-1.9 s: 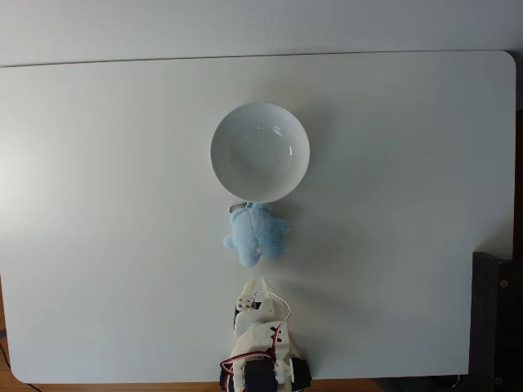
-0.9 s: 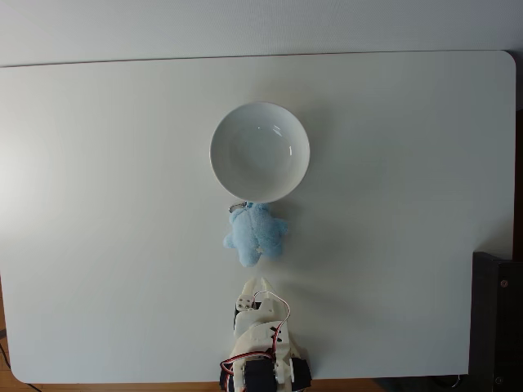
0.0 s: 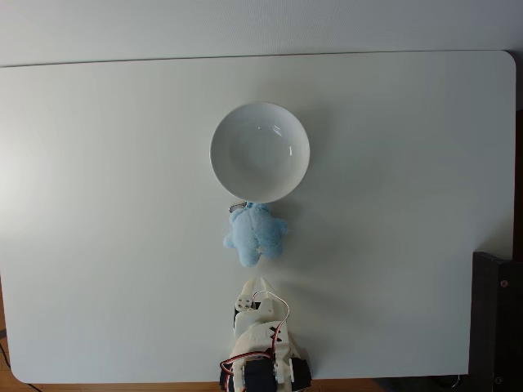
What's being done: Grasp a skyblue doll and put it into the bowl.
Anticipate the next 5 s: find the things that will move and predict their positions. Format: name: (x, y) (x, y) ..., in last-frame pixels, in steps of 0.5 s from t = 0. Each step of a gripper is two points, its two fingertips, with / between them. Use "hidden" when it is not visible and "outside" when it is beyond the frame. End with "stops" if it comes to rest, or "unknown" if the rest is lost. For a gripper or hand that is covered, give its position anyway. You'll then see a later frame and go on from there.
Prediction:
white robot gripper: (254, 278)/(262, 278) (254, 278)/(262, 278) (256, 282)/(264, 281) (258, 286)/(266, 284) (257, 281)/(265, 279) (243, 272)/(264, 268) (212, 268)/(263, 259) (210, 231)/(277, 228) (219, 226)/(283, 228) (222, 234)/(283, 238) (197, 232)/(283, 238)

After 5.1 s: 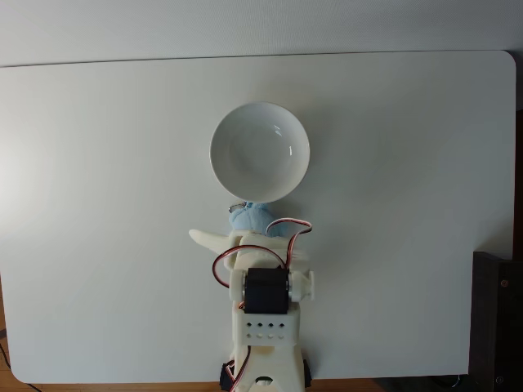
sky-blue plush doll: (256, 234) (256, 234) (256, 234) (256, 234) (256, 233) (257, 233) (264, 230) (271, 216) (273, 217) (267, 229) (251, 237)
white bowl: (260, 152) (260, 152) (260, 152) (260, 152) (260, 152) (260, 152) (260, 152) (259, 141) stops
white robot gripper: (190, 232)/(283, 238) (198, 225)/(278, 231) (203, 220)/(284, 229) (210, 216)/(285, 226) (212, 220)/(284, 229) (230, 225)/(282, 229) (259, 227)/(281, 229) (268, 215)/(284, 215) (270, 214)/(286, 214) (264, 222)/(280, 221) (247, 225)/(264, 224)

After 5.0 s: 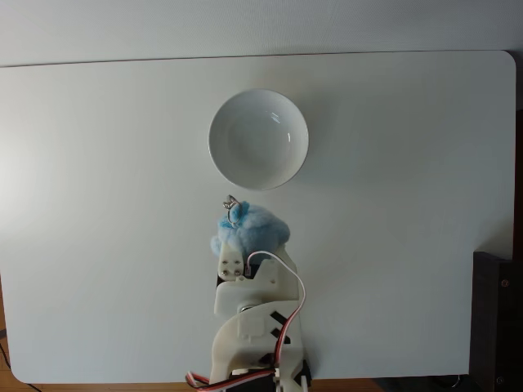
sky-blue plush doll: (251, 237) (252, 189) (250, 123) (249, 104) (250, 106) (236, 112) (252, 131) (257, 136) stops
white robot gripper: (247, 225)/(264, 224) (248, 180)/(265, 178) (247, 113)/(263, 111) (247, 94)/(263, 92) (248, 98)/(263, 96) (189, 105)/(263, 96) (168, 113)/(263, 96) (201, 92)/(272, 90) (252, 88)/(273, 88) (262, 103)/(272, 103) (261, 201)/(273, 200)

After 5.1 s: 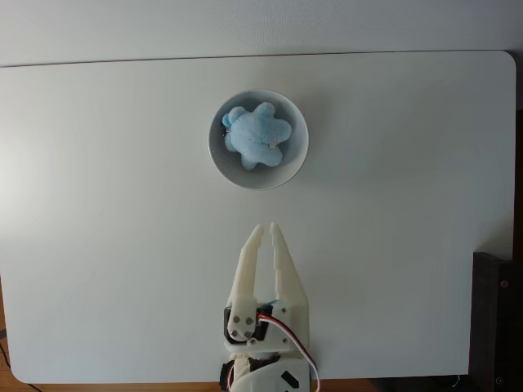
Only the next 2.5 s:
white robot gripper: (261, 225)/(273, 223) (249, 234)/(260, 232) (245, 246)/(254, 244) (251, 262)/(259, 261) (257, 276)/(266, 275) (257, 276)/(266, 275)

